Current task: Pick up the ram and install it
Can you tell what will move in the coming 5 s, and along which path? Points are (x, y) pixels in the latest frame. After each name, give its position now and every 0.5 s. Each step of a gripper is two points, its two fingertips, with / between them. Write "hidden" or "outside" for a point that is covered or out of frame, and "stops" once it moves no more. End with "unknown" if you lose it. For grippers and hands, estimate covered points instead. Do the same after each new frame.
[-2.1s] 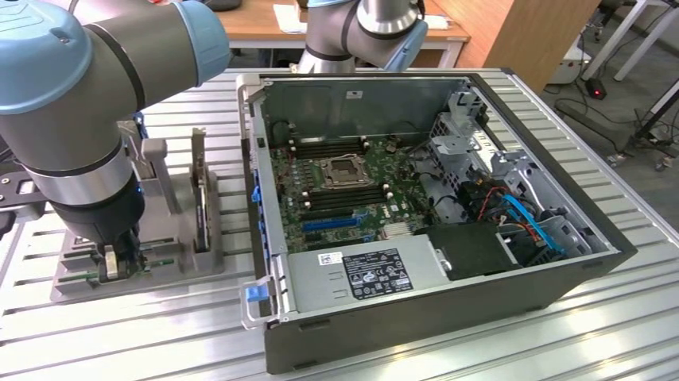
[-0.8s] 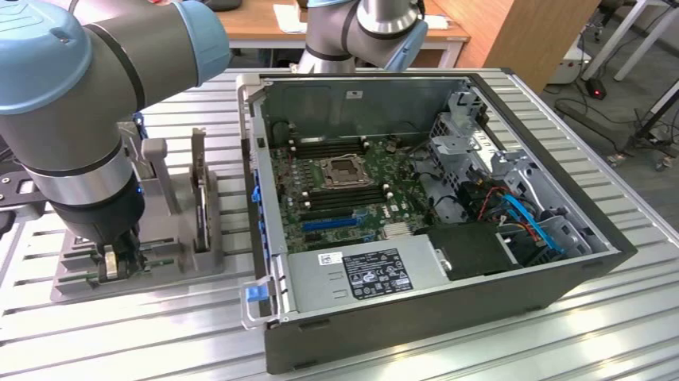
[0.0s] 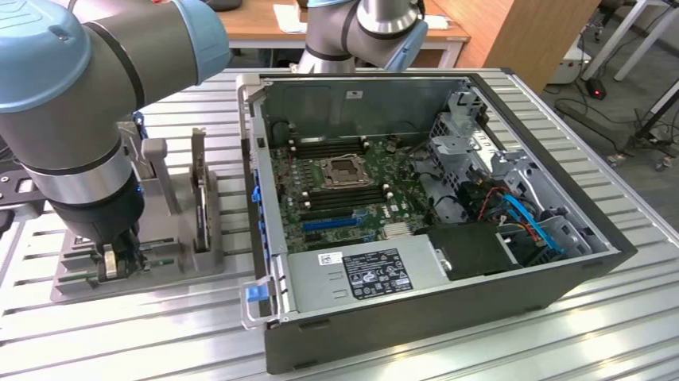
green RAM stick: (116, 272) (115, 271) (114, 270) (113, 268) (111, 266) (109, 263) (107, 259) (104, 255) (100, 250) (96, 244) (91, 236)
gripper: (135, 259)/(135, 259) (134, 257)/(134, 257) (133, 255)/(133, 256) (131, 253)/(131, 253) (129, 250)/(129, 251) (127, 247)/(127, 248) (124, 244)/(124, 244) (121, 240)/(121, 240) (117, 234)/(117, 235) (113, 229)/(113, 229) (111, 226)/(110, 226)

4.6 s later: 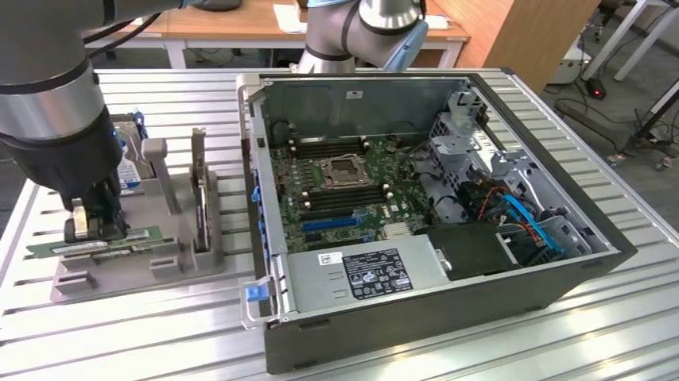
green RAM stick: (95, 242) (90, 234) (86, 228) (81, 221) (76, 214) (71, 207) (67, 199) (62, 192) (58, 184) (56, 179) (54, 174)
gripper: (112, 228)/(112, 229) (110, 225)/(110, 226) (102, 214)/(102, 214) (97, 208)/(97, 208) (93, 201)/(92, 202) (88, 194)/(87, 195) (82, 188)/(82, 188) (77, 181)/(77, 181) (71, 173)/(71, 173) (65, 164)/(64, 164) (58, 155)/(58, 156)

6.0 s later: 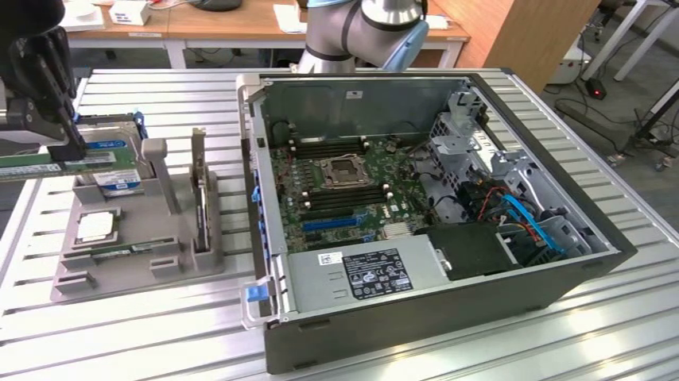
green RAM stick: (49, 164) (67, 163) (85, 162) (104, 161) (122, 159) (139, 158) (157, 156) (174, 155) (188, 155) (199, 154) (212, 153)
gripper: (58, 154)/(58, 154) (68, 154)/(67, 155) (84, 154)/(83, 155) (103, 154)/(103, 155) (121, 154)/(121, 155) (137, 155)/(136, 155) (151, 155)/(151, 155) (167, 155)/(167, 155) (180, 155)/(180, 155) (191, 155)/(191, 155) (203, 155)/(203, 155)

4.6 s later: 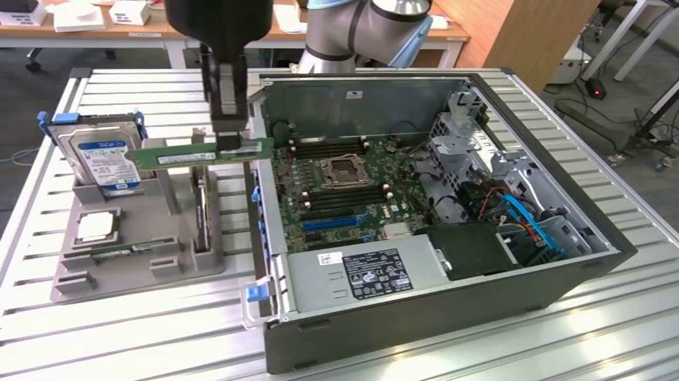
green RAM stick: (202, 153) (215, 153) (230, 152) (245, 151) (257, 150) (270, 149) (281, 148) (291, 147) (301, 146) (313, 145) (323, 144)
gripper: (194, 155)/(194, 155) (205, 155)/(205, 155) (219, 155)/(218, 155) (232, 155)/(232, 156) (246, 155)/(246, 156) (258, 155)/(258, 156) (268, 155)/(268, 156) (279, 155)/(279, 156) (288, 155)/(288, 156) (302, 155)/(302, 156) (314, 156)/(314, 156)

